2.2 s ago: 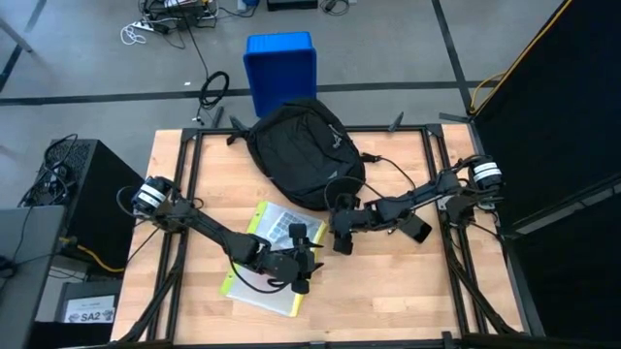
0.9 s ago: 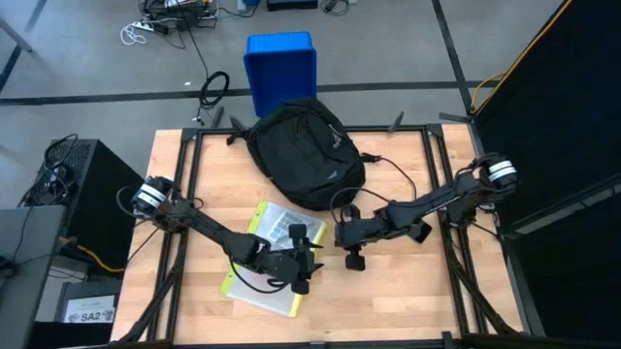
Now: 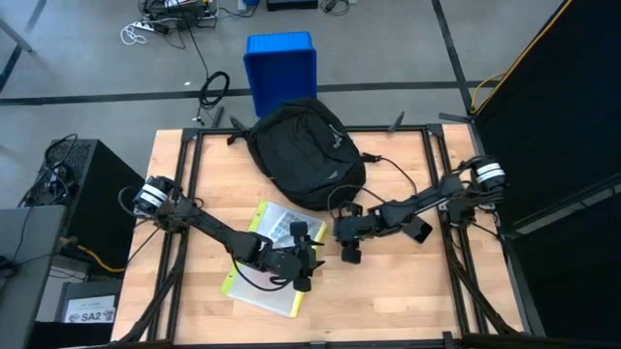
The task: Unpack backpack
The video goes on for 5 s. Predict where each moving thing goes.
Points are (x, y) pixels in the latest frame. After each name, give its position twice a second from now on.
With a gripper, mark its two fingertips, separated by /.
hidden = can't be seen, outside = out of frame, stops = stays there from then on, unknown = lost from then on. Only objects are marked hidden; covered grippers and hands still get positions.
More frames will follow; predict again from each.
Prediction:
robot's right gripper: (337, 240)/(337, 233) (337, 235)/(337, 233) (337, 231)/(337, 231) (333, 233)/(333, 233) (327, 239)/(328, 230) (324, 235)/(324, 234) (327, 242)/(327, 242) (326, 244)/(326, 244) (324, 248)/(324, 248) (323, 251)/(323, 251) (322, 259)/(322, 259)

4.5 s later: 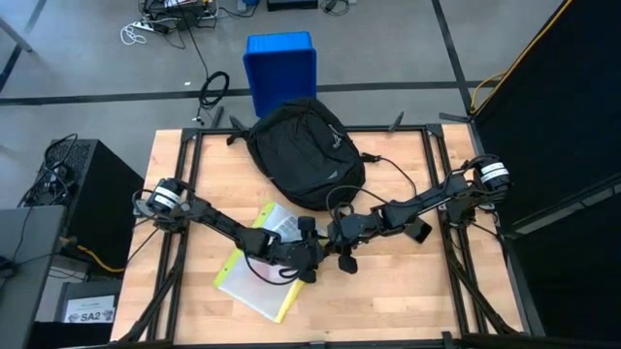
robot's left gripper: (329, 238)/(330, 251) (327, 239)/(326, 252) (330, 245)/(330, 249) (331, 251)/(331, 251) stops
robot's right gripper: (323, 251)/(323, 251) (322, 259)/(322, 259) (321, 255)/(321, 255) (322, 255)/(322, 255) (325, 261)/(324, 258) (340, 251)/(338, 241) (327, 250)/(324, 237) (326, 253)/(323, 238) (325, 254)/(322, 243) (322, 254)/(320, 245) (324, 249)/(324, 248)

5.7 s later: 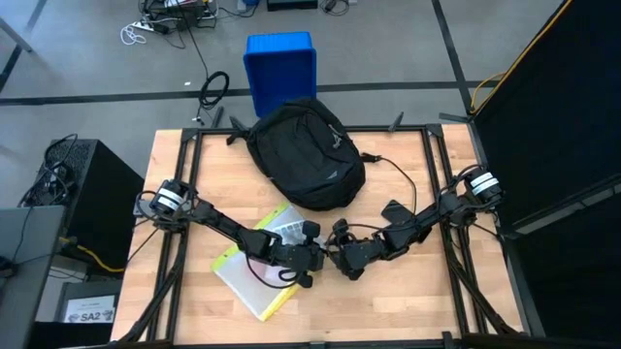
robot's left gripper: (330, 253)/(330, 253) (331, 252)/(331, 252) (330, 255)/(330, 255) (323, 264)/(323, 264) (325, 269)/(325, 269) (324, 277)/(324, 282) (321, 269)/(322, 283) (324, 267)/(321, 279) (331, 269)/(325, 277) (326, 260)/(319, 267) (324, 256)/(317, 262)
robot's right gripper: (328, 252)/(325, 244) (326, 248)/(326, 246) (328, 247)/(328, 247) (332, 248)/(332, 248) (330, 251)/(330, 251) (323, 251)/(323, 251) (323, 251)/(323, 251) (321, 251)/(321, 251) (320, 252)/(320, 252) stops

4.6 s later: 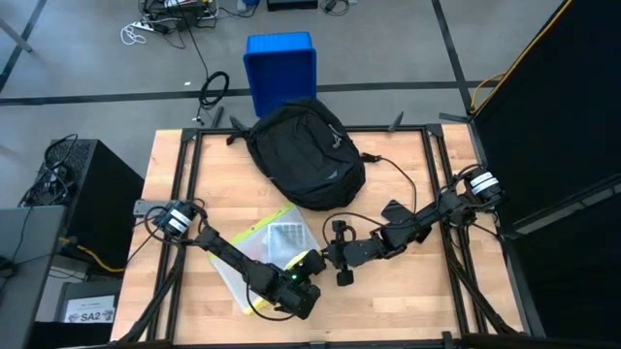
robot's left gripper: (324, 259)/(317, 265) (324, 256)/(317, 261) (324, 257)/(322, 261) (316, 283)/(317, 290) (296, 287)/(299, 294) (317, 290)/(319, 293) (323, 286)/(327, 292) (311, 292)/(320, 304) (308, 275)/(318, 285) (309, 266)/(319, 276) (310, 257)/(320, 264)
robot's right gripper: (319, 255)/(319, 255) (317, 255)/(317, 255) (316, 253)/(316, 253) (315, 253)/(315, 253) (315, 252)/(315, 252) (313, 248)/(313, 248) (314, 258)/(314, 258) (315, 265)/(315, 265) stops

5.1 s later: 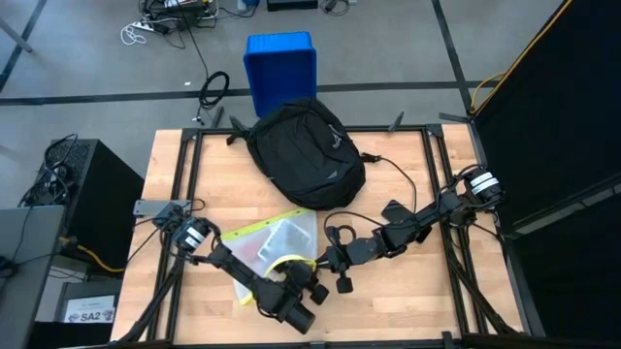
robot's left gripper: (312, 258)/(318, 263) (315, 265)/(315, 265) (320, 274)/(320, 274) (330, 285)/(330, 285) (333, 290)/(333, 290) (332, 290)/(332, 290) (332, 291)/(332, 291) (332, 293)/(332, 293) (328, 298)/(328, 298) (302, 304)/(302, 304) (286, 310)/(286, 310)
robot's right gripper: (313, 268)/(313, 268) (313, 268)/(313, 268) (330, 267)/(329, 264) (334, 264)/(333, 259) (345, 276)/(343, 270) (338, 280)/(335, 272) (330, 280)/(325, 269) (321, 279)/(317, 272) (322, 274)/(322, 274) (325, 275)/(325, 275) (330, 276)/(330, 276)

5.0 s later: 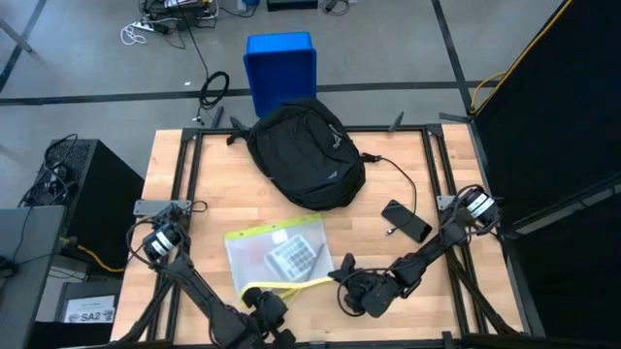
clear pencil pouch with yellow trim: (279, 260) (285, 259) (290, 258) (291, 259) (294, 261) stops
robot's left gripper: (286, 310)/(286, 310) (276, 316)/(276, 316) (243, 321)/(243, 321) (242, 313)/(242, 313) (242, 311)/(247, 316) (259, 298)/(266, 307) (287, 259)/(294, 266) (311, 230)/(313, 233) (320, 210)/(320, 211) (317, 185)/(320, 194) (319, 179)/(322, 191)
robot's right gripper: (330, 276)/(330, 276) (340, 264)/(340, 264) (351, 249)/(351, 249) (352, 253)/(352, 253) (356, 266)/(355, 264) (357, 282)/(354, 274) (351, 284)/(348, 278) (348, 287)/(346, 281) (333, 268)/(332, 262) (326, 248)/(326, 240) (323, 230)/(323, 222)

